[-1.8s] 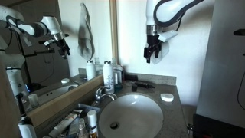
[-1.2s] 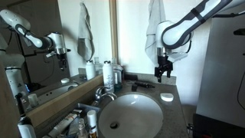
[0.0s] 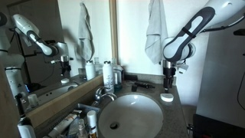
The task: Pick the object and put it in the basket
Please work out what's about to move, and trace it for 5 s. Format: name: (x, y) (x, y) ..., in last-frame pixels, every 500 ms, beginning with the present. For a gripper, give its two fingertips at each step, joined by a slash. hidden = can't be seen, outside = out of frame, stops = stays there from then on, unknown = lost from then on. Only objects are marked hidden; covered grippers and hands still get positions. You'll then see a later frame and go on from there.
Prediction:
white plastic case: (167, 97) (167, 97) (167, 97) (167, 97) (167, 97) (167, 97) (167, 97) (167, 97) (165, 94) (157, 90) (144, 88)
gripper: (170, 88)/(167, 92) (172, 90)/(172, 95) (171, 90)/(171, 95) (169, 92)/(170, 98) (167, 94)/(168, 100) (166, 93)/(167, 99) (166, 95)/(168, 101) (166, 96)/(167, 101) (165, 94)/(165, 99) (160, 88)/(159, 93) (148, 86)/(147, 92)

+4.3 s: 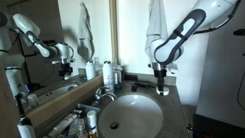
white plastic case: (163, 91) (150, 89) (138, 86) (125, 85) (112, 89) (100, 93) (90, 98) (87, 101) (86, 104) stops
gripper: (162, 90)/(162, 95) (154, 87)/(154, 92) (139, 85)/(139, 91) (124, 84)/(125, 91) (111, 87)/(112, 94) (98, 91)/(102, 99) (88, 96)/(93, 103) (84, 98)/(89, 105) (83, 97)/(89, 104) (84, 96)/(90, 103) (87, 90)/(92, 97)

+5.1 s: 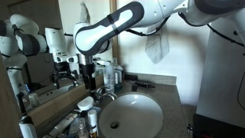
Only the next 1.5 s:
gripper: (87, 89)/(92, 96) (100, 80)/(102, 85) (110, 76)/(112, 81) (118, 69)/(119, 74)

